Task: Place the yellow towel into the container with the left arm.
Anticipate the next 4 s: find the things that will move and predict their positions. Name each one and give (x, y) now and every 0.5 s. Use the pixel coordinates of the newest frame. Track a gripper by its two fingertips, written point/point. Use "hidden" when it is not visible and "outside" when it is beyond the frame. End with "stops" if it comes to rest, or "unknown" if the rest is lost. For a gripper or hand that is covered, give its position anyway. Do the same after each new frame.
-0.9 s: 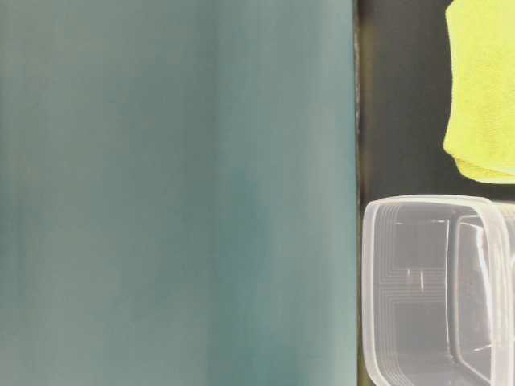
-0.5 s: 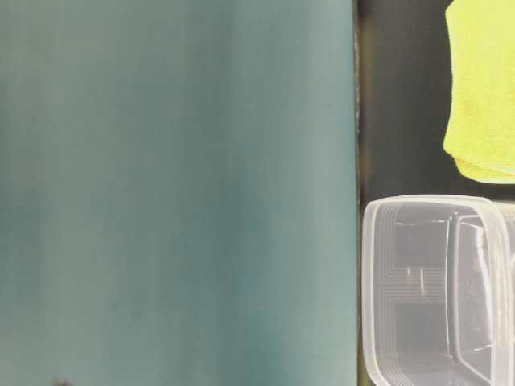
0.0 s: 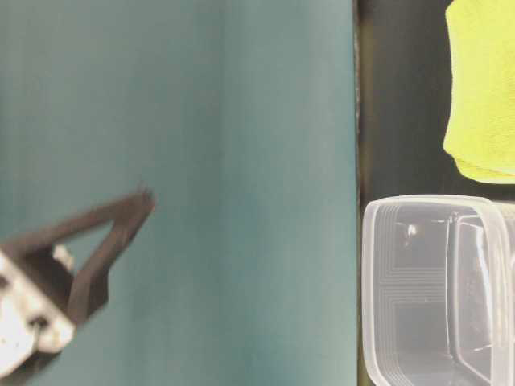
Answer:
yellow towel: (488, 90) (488, 90) (488, 90) (492, 82) (443, 56) (328, 221) (338, 325) (383, 308) (383, 307)
black robot gripper: (151, 199)/(143, 191) (296, 112)/(288, 105) (510, 95)/(504, 84) (513, 68)/(513, 63) (422, 36)/(418, 30) (307, 237)/(302, 231) (320, 368)/(317, 358) (366, 345)/(363, 335) (367, 343)/(365, 333)

